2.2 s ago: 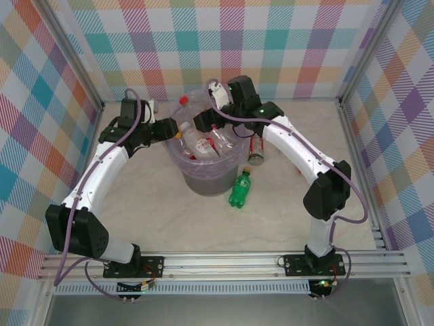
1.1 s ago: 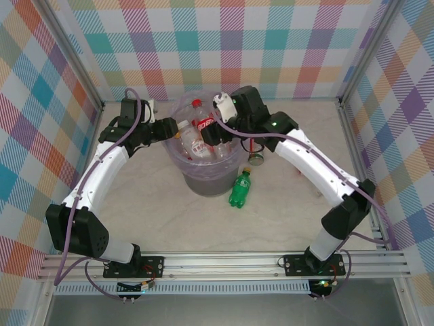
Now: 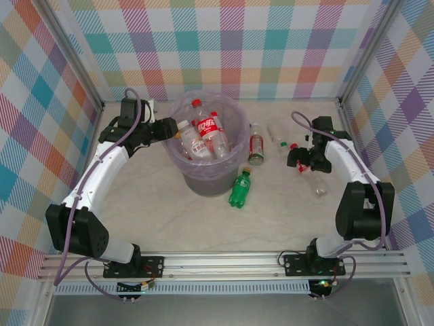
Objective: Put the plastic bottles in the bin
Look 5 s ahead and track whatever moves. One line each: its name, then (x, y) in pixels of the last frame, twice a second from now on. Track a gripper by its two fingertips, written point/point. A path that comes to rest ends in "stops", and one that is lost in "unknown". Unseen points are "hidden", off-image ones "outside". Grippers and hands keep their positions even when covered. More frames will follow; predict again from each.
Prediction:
cola bottle with red cap: (210, 131) (210, 131) (210, 131) (210, 131) (210, 131) (209, 132) (208, 133) (208, 134) (208, 134) (205, 136) (204, 138)
cola bottle with red cap: (308, 171) (306, 169) (304, 166) (304, 150) (269, 114) (220, 105) (219, 117) (221, 120) (222, 122) (221, 127) (220, 131)
white-labelled bottle with white cap: (195, 142) (195, 142) (195, 142) (195, 142) (195, 142) (194, 142) (191, 142) (191, 142) (190, 143) (188, 145) (186, 146)
robot's right gripper: (293, 165)/(316, 169) (292, 163)/(314, 166) (293, 155)/(312, 157) (301, 149)/(314, 151) (249, 97)/(263, 93) (203, 100)/(216, 95) (207, 115)/(221, 110) (207, 118)/(227, 111) (213, 107)/(233, 99) (213, 118)/(227, 113) (215, 128)/(230, 122)

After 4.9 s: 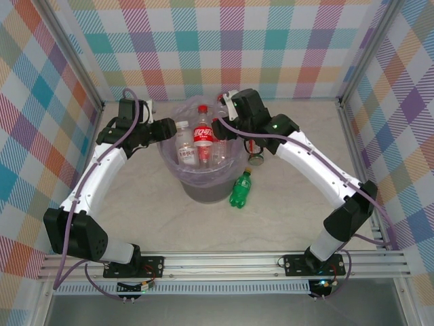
cola bottle with red cap: (220, 131) (221, 129) (220, 130) (220, 130) (218, 126) (214, 125) (209, 126) stops
robot's left gripper: (158, 132)/(172, 128) (157, 132)/(172, 128) (157, 132)/(171, 128) (155, 131)/(170, 127) (146, 130)/(160, 126) (129, 128)/(147, 123) (134, 136)/(151, 130) (139, 136)/(155, 129) stops
robot's right gripper: (215, 127)/(229, 122) (210, 126)/(225, 119) (205, 139)/(216, 133) (197, 144)/(210, 136) (234, 122)/(250, 120) (209, 126)/(221, 125) (209, 130)/(222, 127) (236, 133)/(247, 132) (237, 132)/(241, 132) (244, 135)/(245, 135) (241, 137)/(247, 137)

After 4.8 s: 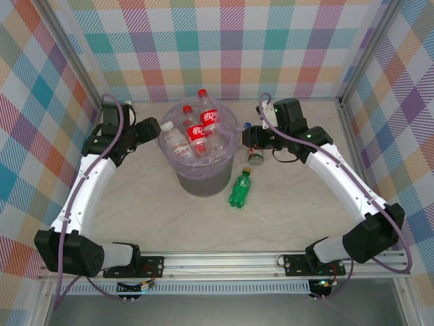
cola bottle with red cap: (210, 123) (210, 123) (210, 123) (211, 123) (213, 123) (213, 123) (208, 122) (205, 120) (204, 115) stops
grey bin with purple liner: (200, 145) (200, 145) (200, 145) (201, 145) (201, 145) (201, 145) (198, 145) (194, 144) (190, 144) stops
robot's left gripper: (139, 133)/(155, 127) (139, 133)/(155, 127) (139, 133)/(156, 126) (139, 133)/(156, 126) (140, 132)/(156, 125) (140, 131)/(156, 125) (134, 135)/(155, 128) (130, 138)/(153, 132) (138, 138)/(159, 133) (134, 137)/(158, 131) (117, 123)/(144, 116)
robot's right gripper: (242, 138)/(248, 138) (241, 136)/(246, 136) (240, 135)/(242, 135) (245, 139)/(246, 139) (247, 151)/(248, 151) (245, 131)/(255, 131) (229, 134)/(238, 135) (215, 129)/(223, 131) (258, 114)/(275, 119) (269, 129)/(289, 134) (272, 137)/(285, 141)

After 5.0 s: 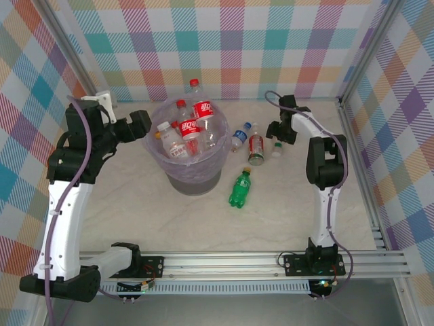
clear bottle with green and white label: (279, 138) (293, 142) (279, 145) (265, 149) (252, 152) (234, 130) (216, 107) (183, 110) (177, 131) (178, 138) (179, 141)
robot's left gripper: (118, 123)/(144, 116) (160, 120)/(181, 114) (225, 132)/(245, 131) (241, 141)/(260, 139) (248, 143)/(262, 141) (253, 130)/(264, 128) (220, 97)/(233, 94) (150, 79)/(166, 75) (170, 120)/(185, 120) (177, 134)/(191, 134) (180, 135)/(193, 135)
robot's right gripper: (272, 137)/(285, 141) (285, 139)/(297, 143) (262, 162)/(271, 158) (252, 162)/(261, 156) (250, 161)/(259, 155) (249, 154)/(265, 143) (270, 129)/(291, 127) (270, 146)/(289, 149) (265, 148)/(283, 152) (261, 149)/(280, 154) (260, 146)/(278, 155)

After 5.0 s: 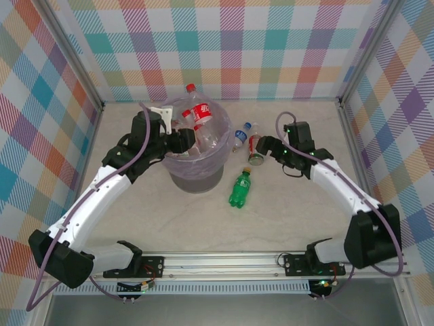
red-labelled bottle with white cap: (256, 145) (256, 145) (260, 142) (264, 140) (262, 141) (255, 143) (248, 142) (235, 130) (210, 116) (191, 122) (193, 129)
robot's left gripper: (180, 135)/(193, 135) (174, 134)/(192, 135) (163, 127)/(187, 127) (173, 117)/(194, 115) (216, 115)/(235, 115) (235, 117)/(252, 115) (239, 116)/(247, 114) (231, 108)/(240, 106) (166, 66)/(175, 61) (168, 89)/(180, 88) (190, 106)/(202, 108)
robot's right gripper: (260, 146)/(278, 155) (252, 146)/(270, 154) (252, 153)/(265, 159) (265, 156)/(277, 159) (257, 162)/(266, 159) (252, 166)/(261, 161) (247, 162)/(255, 156) (246, 152)/(262, 143) (267, 147)/(284, 147) (265, 152)/(282, 154) (265, 152)/(282, 154)

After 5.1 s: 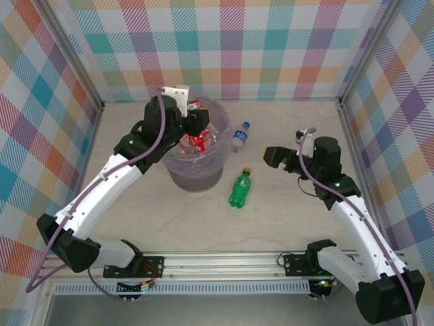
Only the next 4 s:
small bottle with blue cap: (240, 137) (240, 137) (240, 137) (240, 137) (240, 137) (240, 137) (240, 137) (256, 132) (251, 117)
robot's left gripper: (192, 110)/(204, 111) (189, 114)/(201, 114) (181, 119)/(201, 119) (173, 106)/(199, 109) (152, 120)/(179, 121) (141, 148)/(165, 142) (142, 145)/(166, 140) (146, 119)/(168, 116) (146, 113)/(164, 108)
robot's right gripper: (264, 151)/(281, 154) (261, 150)/(278, 153) (262, 152)/(279, 157) (264, 153)/(283, 160) (258, 135)/(272, 144) (243, 122)/(259, 131) (236, 133)/(248, 140) (253, 130)/(262, 134) (243, 119)/(254, 117)

